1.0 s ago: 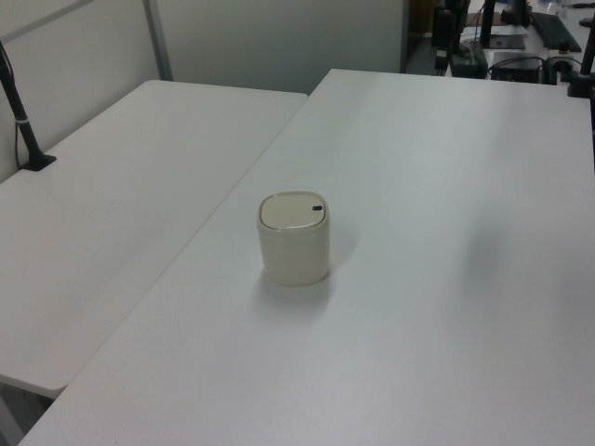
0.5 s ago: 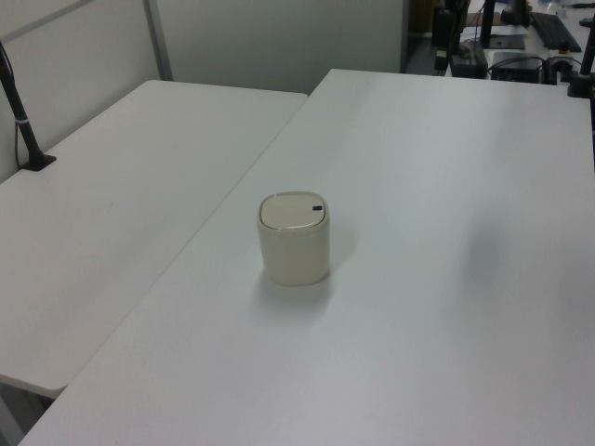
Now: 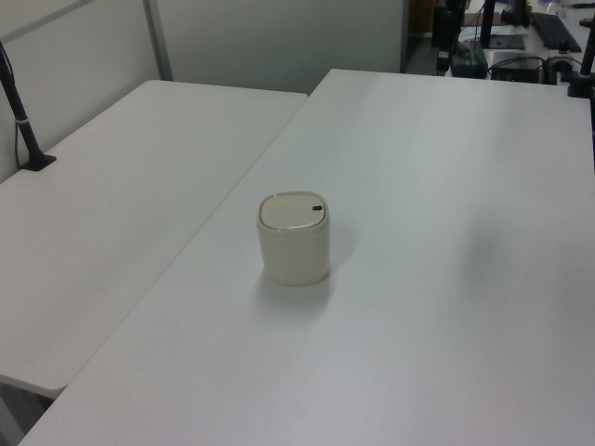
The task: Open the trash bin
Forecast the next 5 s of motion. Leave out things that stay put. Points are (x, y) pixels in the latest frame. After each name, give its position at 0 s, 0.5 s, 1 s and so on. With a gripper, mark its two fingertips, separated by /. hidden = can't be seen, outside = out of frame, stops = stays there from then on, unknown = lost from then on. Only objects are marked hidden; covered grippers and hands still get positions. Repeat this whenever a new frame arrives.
gripper: (450, 55)/(442, 70) (432, 74)/(431, 89) (383, 115)/(381, 120) (337, 153)/(336, 153) (315, 188)/(314, 188) (311, 209)/(311, 209) (307, 195)/(306, 195) (358, 130)/(337, 134) (414, 80)/(380, 90) (457, 50)/(428, 61) (471, 36)/(446, 45)

